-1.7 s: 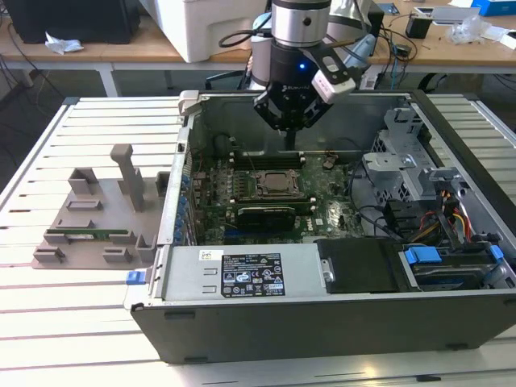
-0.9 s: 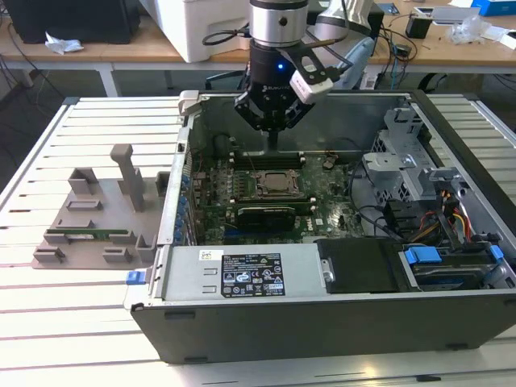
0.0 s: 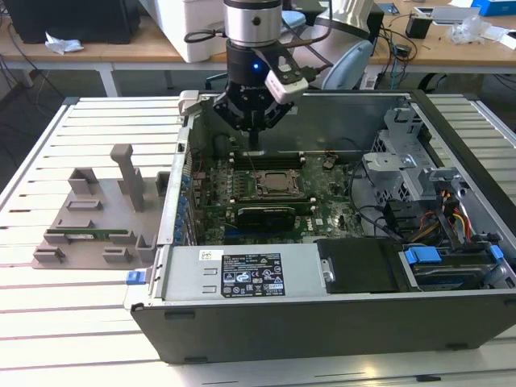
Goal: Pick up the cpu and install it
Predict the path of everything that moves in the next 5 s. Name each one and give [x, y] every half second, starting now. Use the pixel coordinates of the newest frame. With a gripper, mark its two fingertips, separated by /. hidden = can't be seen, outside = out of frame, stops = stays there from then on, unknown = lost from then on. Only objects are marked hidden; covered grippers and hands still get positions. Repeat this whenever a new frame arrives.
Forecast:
thin metal CPU socket locking lever: [252, 162] [252, 162] [252, 162] [252, 162] [252, 162] [252, 162] [253, 162] [256, 161] [265, 161] [272, 164] [272, 164]
gripper: [253, 148]/[253, 148] [250, 147]/[250, 147] [248, 146]/[248, 146] [246, 146]/[246, 146] [245, 144]/[245, 144] [242, 143]/[241, 143] [238, 143]/[238, 143] [248, 147]/[248, 147] [254, 147]/[254, 147] [260, 148]/[260, 148] [262, 152]/[262, 152]

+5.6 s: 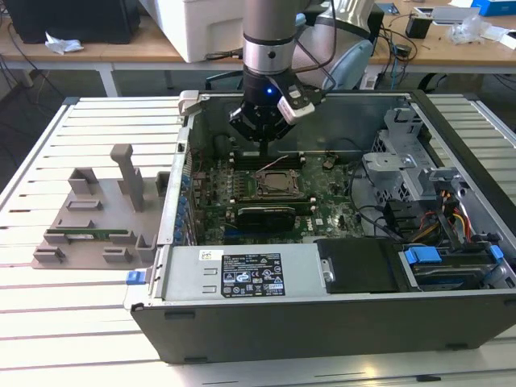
gripper: [262, 155]/[262, 155] [262, 155]/[262, 155] [262, 157]/[262, 157] [262, 159]/[261, 159] [261, 160]/[261, 160] [261, 163]/[261, 163] [262, 162]/[261, 162] [264, 163]/[264, 163] [268, 164]/[268, 164] [271, 165]/[271, 165] [276, 166]/[275, 166]

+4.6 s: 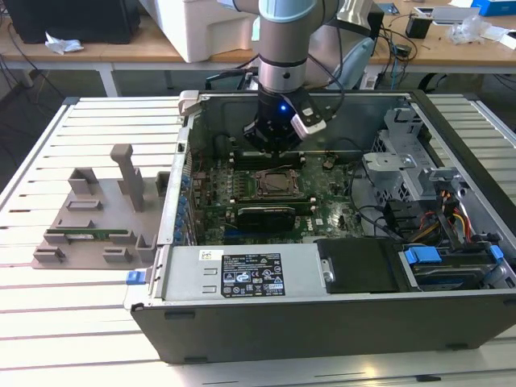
gripper: [272, 165]/[272, 165] [276, 166]/[276, 166] [279, 167]/[278, 167] [280, 167]/[279, 167] [280, 168]/[279, 168] [280, 165]/[280, 165] [281, 167]/[280, 167] [282, 173]/[281, 173] [283, 179]/[282, 179] [283, 177]/[283, 177] [283, 173]/[283, 173]

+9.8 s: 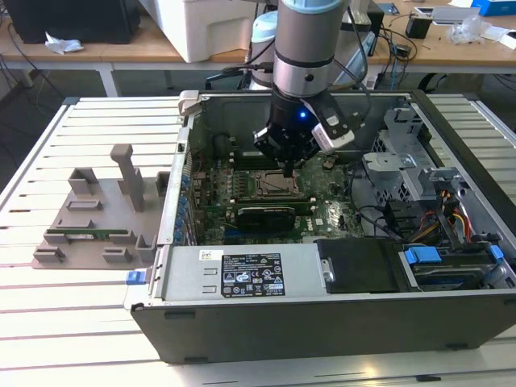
gripper: [286, 175]/[286, 175] [287, 179]/[286, 179] [285, 183]/[285, 183] [281, 187]/[281, 187] [278, 192]/[278, 192] [270, 194]/[270, 194] [263, 195]/[263, 195] [257, 196]/[257, 196] [253, 198]/[252, 198] stops

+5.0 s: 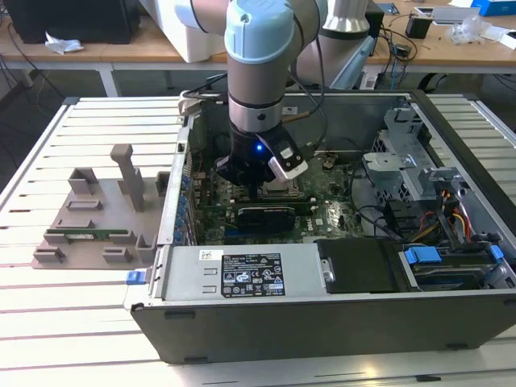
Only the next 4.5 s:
gripper: [252, 195]/[251, 195] [251, 195]/[251, 195] [252, 192]/[251, 192] [254, 188]/[254, 188] [261, 188]/[260, 188] [270, 185]/[269, 185] [275, 178]/[275, 178] [276, 166]/[276, 166] [277, 156]/[277, 156] [279, 144]/[278, 144]

